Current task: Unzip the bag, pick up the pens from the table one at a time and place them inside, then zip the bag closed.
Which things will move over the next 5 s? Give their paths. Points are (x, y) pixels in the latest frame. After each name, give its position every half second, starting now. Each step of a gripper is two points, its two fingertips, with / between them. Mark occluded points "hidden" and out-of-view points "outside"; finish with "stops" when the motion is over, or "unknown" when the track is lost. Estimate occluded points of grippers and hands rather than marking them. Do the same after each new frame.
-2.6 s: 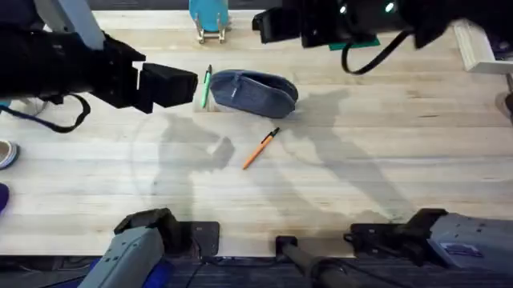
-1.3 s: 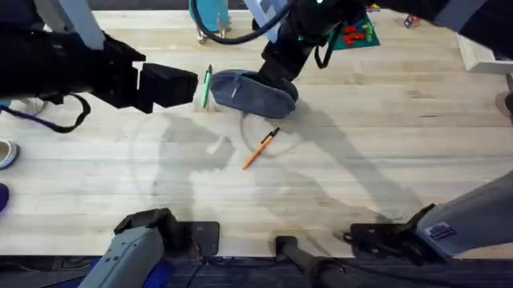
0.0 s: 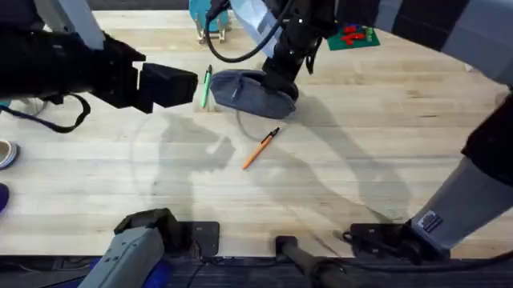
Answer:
robot's right gripper: (268, 86)/(268, 86) (266, 90)/(270, 82) (260, 101)/(275, 72) (260, 100)/(275, 72) (257, 88)/(280, 64) (262, 71)/(303, 68) (257, 81)/(301, 96) (255, 93)/(300, 106) (250, 114)/(291, 125) (246, 128)/(281, 144) (245, 133)/(274, 151)

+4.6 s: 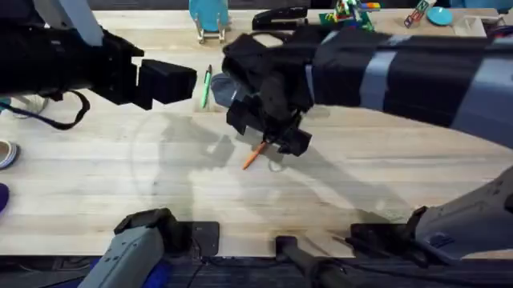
orange pen: (261, 148) (261, 148) (261, 148) (262, 149) (263, 152) (269, 146) (277, 122) (281, 94) (282, 67) (282, 83) (280, 90)
robot's right gripper: (246, 131)/(280, 148) (245, 134)/(274, 151) (254, 144)/(270, 153) (263, 150)/(265, 151) (263, 150)/(264, 151) (270, 149)/(271, 149) (287, 121)/(287, 121) (279, 96)/(279, 96) (283, 70)/(283, 70) (279, 84)/(279, 84) (276, 89)/(276, 89)

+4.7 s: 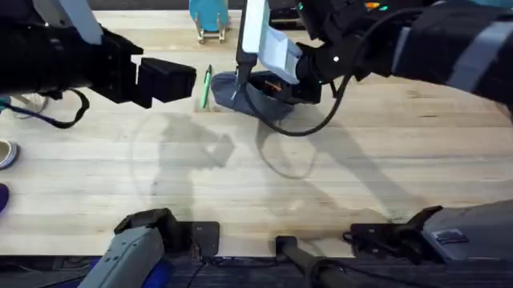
orange pen: (282, 90) (278, 90) (265, 84) (265, 87) (264, 90) stops
robot's left gripper: (143, 50)/(189, 70) (143, 50)/(189, 70) (143, 50)/(189, 70) (143, 50)/(189, 70) (143, 50)/(189, 70) (143, 50)/(189, 70) (143, 50)/(189, 70) (140, 42)/(187, 59) (161, 53)/(196, 57) (167, 52)/(199, 51) (179, 59)/(211, 59)
robot's right gripper: (278, 91)/(278, 90) (275, 92)/(275, 91) (264, 85)/(264, 85) (269, 91)/(269, 90) (267, 103)/(271, 81) (264, 107)/(272, 73) (263, 84)/(281, 48) (278, 88)/(310, 63) (289, 92)/(323, 68) (291, 97)/(325, 73) (291, 96)/(325, 73)

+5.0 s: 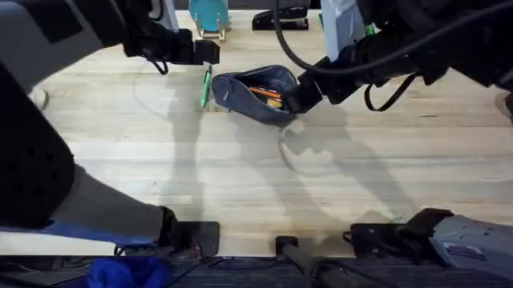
green pen: (207, 86) (207, 86) (207, 86) (206, 86) (205, 82) (203, 79) (211, 74) (235, 65) (259, 57) (276, 54) (277, 66)
robot's left gripper: (179, 59)/(211, 59) (186, 67)/(217, 68) (189, 76)/(219, 77) (200, 79)/(211, 79) (206, 78)/(206, 78) (205, 78)/(206, 78) (202, 59)/(202, 59) (224, 41)/(224, 41) (262, 37)/(262, 37) (283, 52)/(283, 52) (287, 56)/(287, 56)
robot's right gripper: (291, 96)/(325, 73) (291, 96)/(325, 73) (291, 96)/(325, 73) (291, 96)/(325, 73) (291, 96)/(325, 73) (292, 96)/(326, 72) (315, 92)/(355, 66) (354, 87)/(402, 73) (368, 89)/(418, 81) (378, 87)/(429, 82) (378, 87)/(429, 82)

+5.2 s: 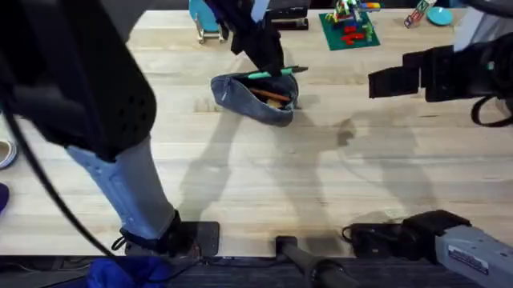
green pen: (275, 73) (261, 85) (258, 90) (256, 95) stops
robot's left gripper: (284, 68)/(284, 68) (272, 82)/(272, 82) (266, 82)/(266, 82) (265, 71)/(266, 96) (265, 72)/(265, 97) (263, 58)/(263, 89) (247, 46)/(250, 78) (243, 42)/(247, 74) (214, 35)/(209, 71) (208, 56)/(205, 91) (199, 58)/(204, 93)
robot's right gripper: (378, 87)/(429, 82) (378, 87)/(429, 82) (378, 86)/(429, 81) (378, 86)/(429, 81) (377, 86)/(429, 81) (377, 86)/(429, 81) (377, 79)/(428, 74) (376, 70)/(428, 65) (373, 66)/(424, 61) stops

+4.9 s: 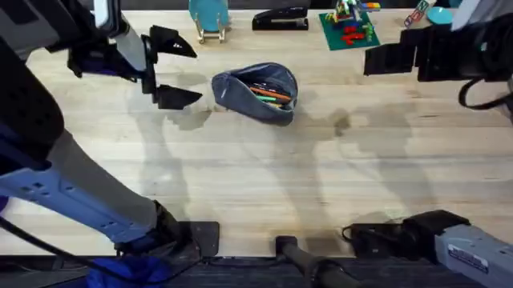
robot's left gripper: (197, 57)/(202, 91) (201, 60)/(207, 94) (203, 65)/(209, 97) stops
robot's right gripper: (373, 65)/(424, 63) (373, 65)/(424, 64) (349, 72)/(398, 71) (325, 52)/(365, 78) (292, 52)/(334, 76) (235, 71)/(277, 86) (215, 87)/(254, 97) (210, 88)/(248, 98) (208, 89)/(244, 97) (205, 87)/(240, 92) (199, 81)/(234, 82)

